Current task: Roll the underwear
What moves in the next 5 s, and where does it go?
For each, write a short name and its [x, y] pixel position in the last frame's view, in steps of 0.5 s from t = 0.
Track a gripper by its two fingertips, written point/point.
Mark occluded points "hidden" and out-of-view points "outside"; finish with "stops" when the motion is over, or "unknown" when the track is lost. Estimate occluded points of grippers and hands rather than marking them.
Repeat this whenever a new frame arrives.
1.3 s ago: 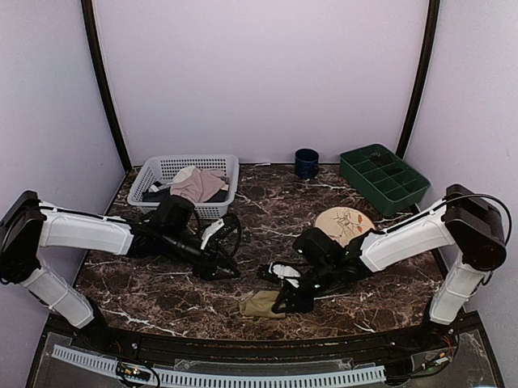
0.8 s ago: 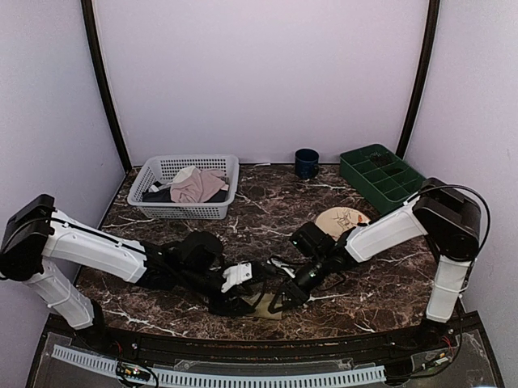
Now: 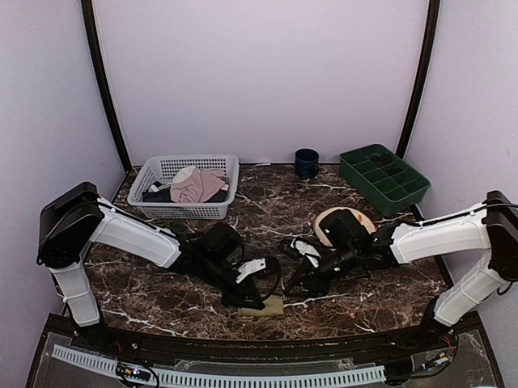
olive-tan underwear: [261, 306] [265, 307] [265, 307] [265, 308] [267, 306] [300, 246] [357, 168] [403, 178] [411, 171] [405, 176] [401, 179]
robot's left gripper: [261, 304]/[262, 307] [266, 304]/[266, 306] [268, 305]/[268, 305] [268, 304]/[268, 304] [262, 298]/[263, 299] [222, 210]/[237, 224] [197, 183]/[224, 188] [193, 179]/[222, 183] [189, 179]/[219, 185] stops
robot's right gripper: [285, 294]/[288, 285] [280, 312]/[283, 294] [271, 318]/[271, 300] [270, 317]/[272, 300] [270, 311]/[270, 307] [293, 262]/[296, 258] [364, 160]/[368, 162] [405, 173]/[408, 175] [413, 166]/[416, 169] [408, 173]/[410, 175] [401, 180]/[403, 183]

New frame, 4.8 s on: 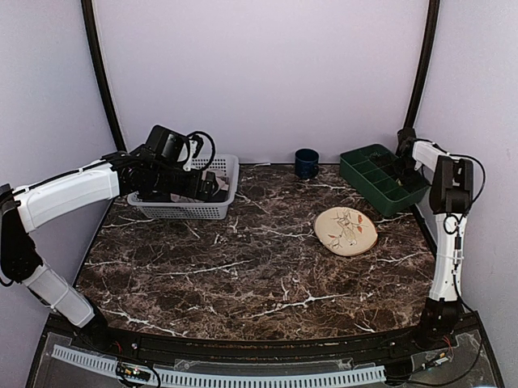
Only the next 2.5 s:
robot's left gripper: [186, 181]/[217, 187] [185, 182]/[216, 188] [183, 182]/[214, 186] [184, 176]/[214, 177] [179, 180]/[206, 176] [175, 219]/[201, 214]
robot's right gripper: [403, 179]/[405, 182] [400, 171]/[407, 182] [398, 162]/[409, 179] [403, 140]/[420, 161] [388, 116]/[412, 133] [342, 182]/[369, 191]

